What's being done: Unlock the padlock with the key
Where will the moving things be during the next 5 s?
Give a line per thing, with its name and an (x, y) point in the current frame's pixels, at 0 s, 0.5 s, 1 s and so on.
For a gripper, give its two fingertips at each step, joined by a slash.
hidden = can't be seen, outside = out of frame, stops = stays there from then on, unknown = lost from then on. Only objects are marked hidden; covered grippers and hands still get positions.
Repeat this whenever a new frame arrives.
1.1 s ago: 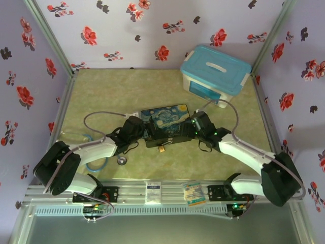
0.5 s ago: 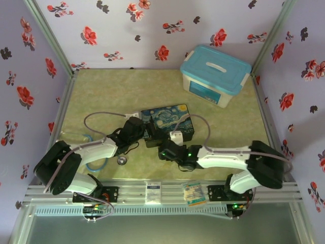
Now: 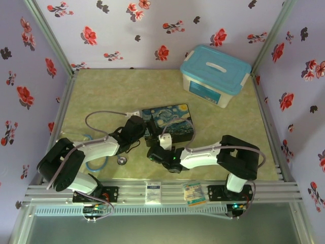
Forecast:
robot's left gripper: (144, 127)/(153, 125) (144, 127)/(153, 125) (143, 127)/(153, 125) (143, 127)/(152, 124) (143, 125)/(152, 122) (140, 115)/(149, 112) (134, 111)/(144, 107) (126, 115)/(138, 111) (124, 131)/(136, 128) (115, 137)/(129, 133) (90, 131)/(110, 126)
robot's right gripper: (155, 150)/(167, 149) (157, 150)/(164, 148) (163, 148)/(167, 148) (168, 146)/(172, 145) (178, 144)/(182, 144) (189, 155)/(192, 153) (191, 163)/(196, 159) (187, 157)/(202, 153) (189, 157)/(203, 156) (197, 162)/(211, 162) (222, 127)/(240, 136)

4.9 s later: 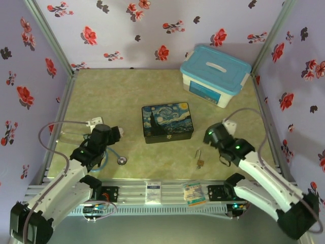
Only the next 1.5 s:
robot's left gripper: (94, 133)/(113, 128) (86, 128)/(104, 127) (88, 119)/(105, 117) (88, 115)/(105, 113)
robot's right gripper: (211, 135)/(230, 141) (231, 127)/(248, 135) (225, 110)/(242, 116) (221, 111)/(238, 115)

